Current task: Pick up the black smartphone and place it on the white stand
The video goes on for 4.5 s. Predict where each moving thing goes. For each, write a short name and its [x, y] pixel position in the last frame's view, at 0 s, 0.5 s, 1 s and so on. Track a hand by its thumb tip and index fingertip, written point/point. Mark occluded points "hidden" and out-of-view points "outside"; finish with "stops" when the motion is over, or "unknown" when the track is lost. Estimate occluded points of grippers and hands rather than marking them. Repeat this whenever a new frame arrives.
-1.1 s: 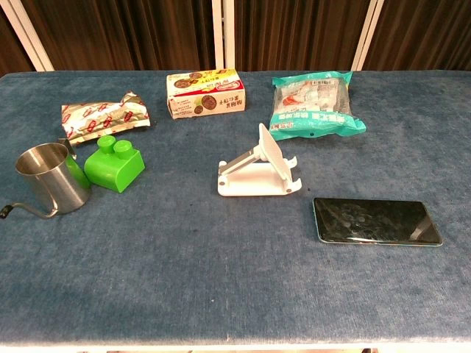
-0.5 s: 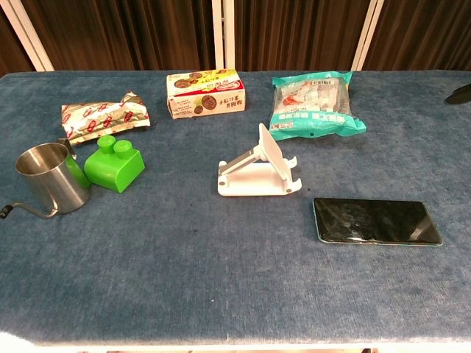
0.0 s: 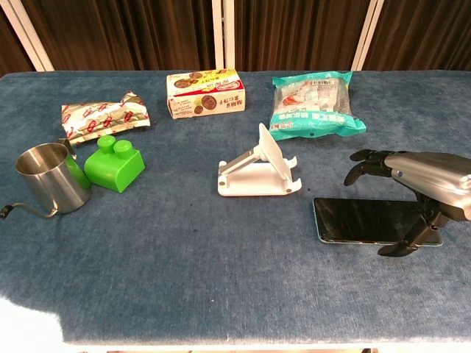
black smartphone: [375, 221] [374, 221] [362, 210] [352, 169] [328, 115] [280, 105] [258, 115] [263, 121] [265, 129] [266, 133]
five-fingered robot hand: [379, 252]/[346, 184] [359, 249]/[334, 195] [341, 234]/[322, 187] [335, 188]/[319, 140] [314, 126]/[301, 78] [265, 112]/[256, 64] [244, 125]/[236, 73] [250, 130]/[243, 80] [254, 135]/[250, 74] [260, 132]/[259, 57]

